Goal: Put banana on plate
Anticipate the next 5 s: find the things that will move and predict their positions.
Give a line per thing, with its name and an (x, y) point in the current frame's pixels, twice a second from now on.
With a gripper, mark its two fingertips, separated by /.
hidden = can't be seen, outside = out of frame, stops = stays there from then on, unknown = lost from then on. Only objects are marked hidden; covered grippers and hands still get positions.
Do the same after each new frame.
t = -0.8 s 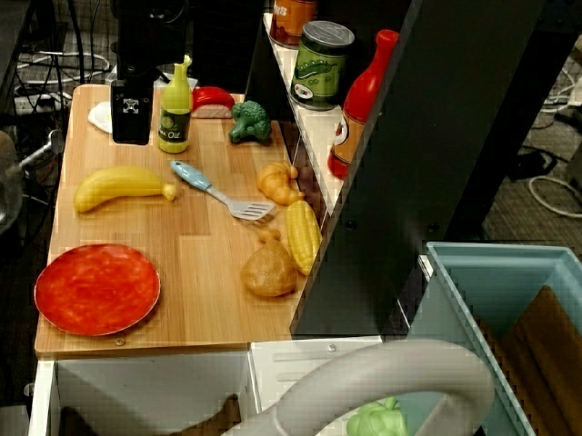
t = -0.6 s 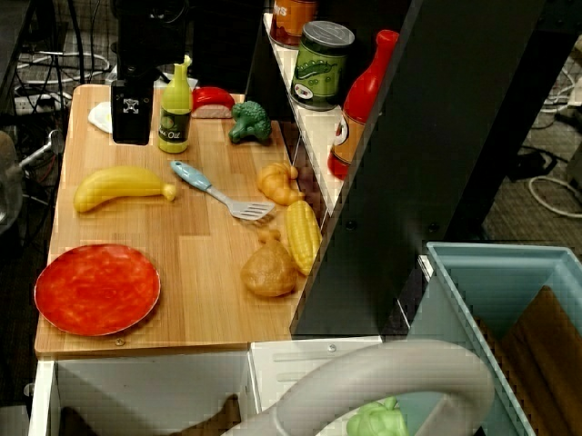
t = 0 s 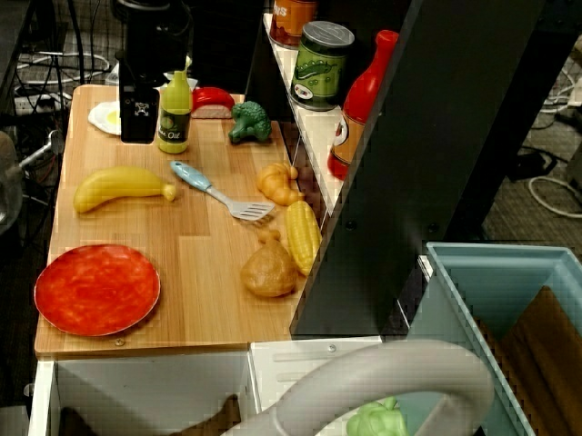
yellow banana: (123, 186) (123, 186) (123, 186) (123, 186) (123, 186) (123, 186) (125, 189) (125, 186) (119, 175) (106, 180) (91, 198)
black robot gripper: (137, 141)/(141, 114) (108, 154)/(101, 130) (107, 166)/(85, 142) (117, 162)/(98, 139) (119, 155)/(104, 134) (121, 173)/(106, 149) (125, 190)/(113, 165) (127, 191)/(117, 167) (122, 180)/(114, 156) (109, 186)/(105, 161) (93, 205)/(93, 178)

